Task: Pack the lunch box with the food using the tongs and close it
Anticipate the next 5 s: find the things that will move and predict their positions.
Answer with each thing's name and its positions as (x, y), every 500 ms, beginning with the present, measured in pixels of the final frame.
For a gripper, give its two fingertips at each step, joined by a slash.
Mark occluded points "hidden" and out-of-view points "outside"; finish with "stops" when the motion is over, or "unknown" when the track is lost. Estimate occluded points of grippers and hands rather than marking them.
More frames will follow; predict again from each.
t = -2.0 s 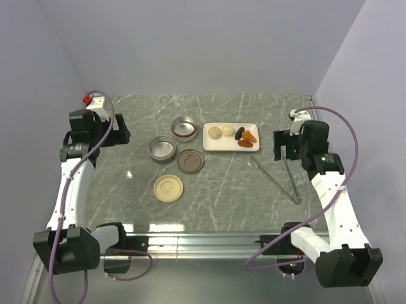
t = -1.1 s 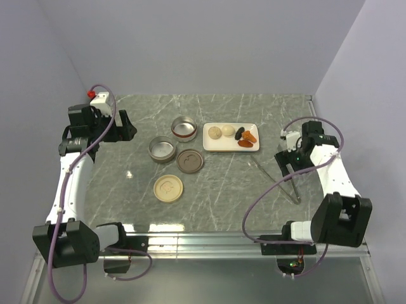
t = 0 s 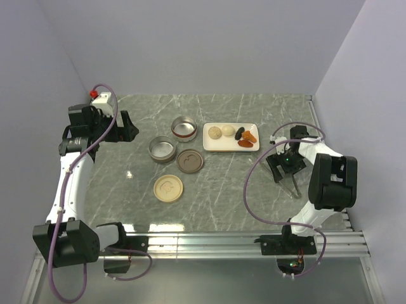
metal tongs: (279, 172) (278, 171) (278, 173) (275, 172) (269, 162) (260, 146) (254, 130) (246, 125) (234, 127) (231, 128) (229, 130)
robot's left gripper: (118, 129)/(138, 130) (119, 129)/(139, 130) (120, 129)/(140, 130) (123, 131)/(142, 133) (131, 131)/(148, 139) (143, 131)/(157, 147) (145, 126)/(160, 138) stops
robot's right gripper: (275, 181)/(291, 174) (273, 179)/(289, 172) (276, 182)/(288, 174) (276, 182)/(285, 177) (270, 170)/(276, 166) (256, 157)/(260, 154) (254, 132)/(261, 129) (244, 130)/(250, 126) (234, 134)/(240, 129) (232, 135)/(239, 129) (232, 138)/(239, 132)

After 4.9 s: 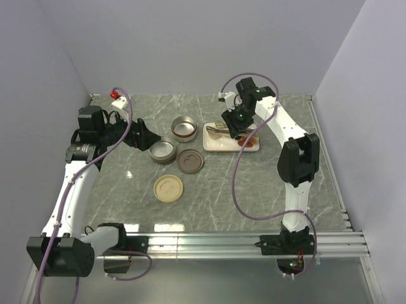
metal tongs: (229, 130) (229, 130) (230, 129) (230, 129) (230, 129) (231, 128) (228, 121) (217, 113) (206, 118) (204, 124) (202, 127)
beige pleated bun: (214, 132) (216, 132) (215, 132) (215, 133) (215, 134) (213, 132) (207, 123) (192, 113) (181, 118) (181, 125) (180, 128)
smooth cream bun: (228, 130) (228, 130) (228, 130) (228, 130) (228, 130) (227, 130) (226, 130) (225, 129) (220, 131) stops
robot's right gripper: (232, 138)/(239, 132) (232, 138)/(240, 131) (231, 137)/(239, 130) (232, 137)/(240, 130) (233, 136)/(239, 131) (233, 136)/(237, 133) (231, 128)/(234, 125) (217, 120)/(220, 118) (206, 124)/(209, 122) (204, 130)/(207, 128) (202, 133)/(205, 131)

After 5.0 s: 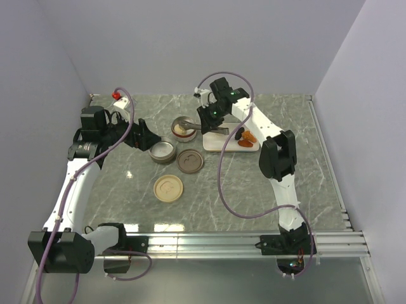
metal tongs: (202, 127) (200, 129) (199, 129) (199, 129) (207, 115) (231, 118) (236, 126) (236, 128) (234, 129) (233, 129) (231, 127)
robot's right gripper: (202, 134)/(205, 132) (200, 136)/(205, 133) (199, 137)/(205, 132) (199, 136)/(206, 131) (206, 124)/(213, 119) (232, 125)/(239, 120) (241, 135)/(246, 127) (240, 135)/(246, 127) (237, 135)/(243, 127) stops

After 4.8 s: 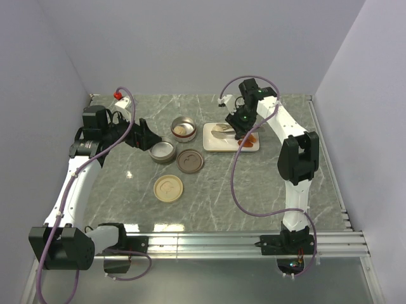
metal tongs: (233, 130) (227, 122) (210, 116) (209, 120) (207, 121) (206, 121) (208, 120) (208, 123) (207, 124) (212, 113) (256, 118)
smooth cream bun: (218, 131) (208, 121) (189, 113) (189, 116) (188, 118) (189, 126) stops
robot's left gripper: (146, 130)/(161, 138) (146, 130)/(161, 138) (146, 130)/(161, 138) (146, 130)/(161, 138) (146, 130)/(161, 138) (146, 130)/(161, 138) (146, 130)/(161, 138) (146, 130)/(161, 137) (146, 130)/(161, 137) (141, 123)/(158, 132) (140, 123)/(156, 134)
robot's right gripper: (238, 137)/(243, 130) (236, 133)/(240, 127) (213, 125)/(218, 119) (209, 127)/(214, 122) (206, 128)/(213, 122) (205, 129)/(212, 122) (208, 127)/(212, 122) (208, 131)/(212, 127) (208, 132)/(212, 127) (212, 122)/(219, 116) (258, 130)/(267, 125)

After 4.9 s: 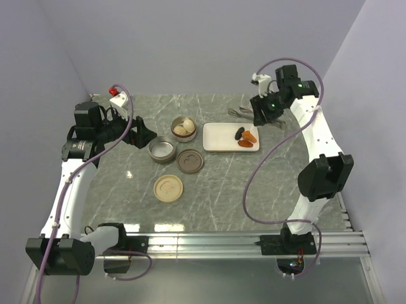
metal tongs: (255, 117) (265, 126) (268, 132) (267, 134) (259, 128) (218, 124) (192, 138) (181, 145) stops
orange fried chicken piece: (249, 136) (249, 136) (249, 136) (249, 136) (240, 125) (193, 120) (171, 136) (164, 143) stops
robot's left gripper: (140, 123)/(156, 133) (137, 128)/(153, 135) (135, 128)/(151, 135) (135, 128)/(151, 135) (135, 128)/(151, 134) (134, 127)/(150, 132) (124, 125)/(140, 126) (124, 126)/(139, 127) stops
robot's right gripper: (254, 125)/(263, 119) (269, 142)/(279, 137) (267, 142)/(278, 136) (267, 143)/(275, 138) (267, 137)/(272, 133) (221, 131)/(225, 126) (190, 147)/(193, 141) (184, 149)/(187, 143) (183, 149)/(187, 143) (183, 152)/(187, 143) (180, 150)/(186, 141)

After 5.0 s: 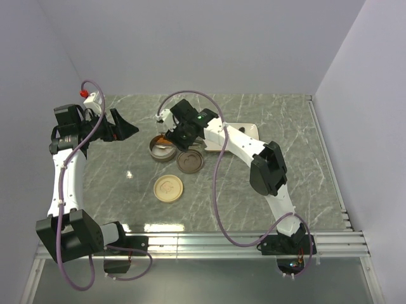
metal tongs: (178, 143) (198, 115) (261, 127) (261, 134) (256, 135) (251, 136) (246, 136) (244, 136) (243, 137) (233, 133) (206, 135)
black sea cucumber: (239, 134) (239, 134) (239, 134) (239, 134) (239, 134) (238, 134) (238, 134) (238, 134) (237, 134) (221, 128) (186, 131)
robot's right gripper: (180, 150)/(185, 141) (198, 124)/(206, 117) (257, 134)/(266, 134) (257, 140)/(267, 142) (251, 141)/(261, 142) (246, 141)/(256, 143) (243, 142)/(250, 142) (242, 143)/(250, 143) (244, 144)/(251, 144) (235, 140)/(241, 139) (200, 137)/(205, 133)

